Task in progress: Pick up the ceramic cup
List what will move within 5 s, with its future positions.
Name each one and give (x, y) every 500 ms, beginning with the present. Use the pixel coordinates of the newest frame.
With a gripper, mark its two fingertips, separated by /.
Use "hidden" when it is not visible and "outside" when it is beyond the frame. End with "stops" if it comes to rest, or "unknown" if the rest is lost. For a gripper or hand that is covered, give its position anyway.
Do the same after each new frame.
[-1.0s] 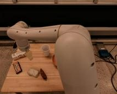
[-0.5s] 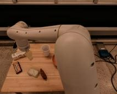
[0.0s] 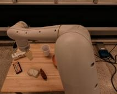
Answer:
white cup: (46, 50) (46, 50) (46, 50) (46, 50) (46, 50) (46, 50) (46, 51) (47, 52) (48, 52) (46, 49) (46, 47)
robot's right gripper: (31, 60)/(22, 52) (31, 60)/(22, 52) (31, 60)/(22, 52) (32, 60)/(22, 52) (39, 57)/(32, 49) (50, 56)/(44, 48) (51, 59)/(46, 51) (51, 58)/(48, 53) (49, 55)/(48, 54) (47, 50)/(46, 49) (46, 50)/(46, 49)

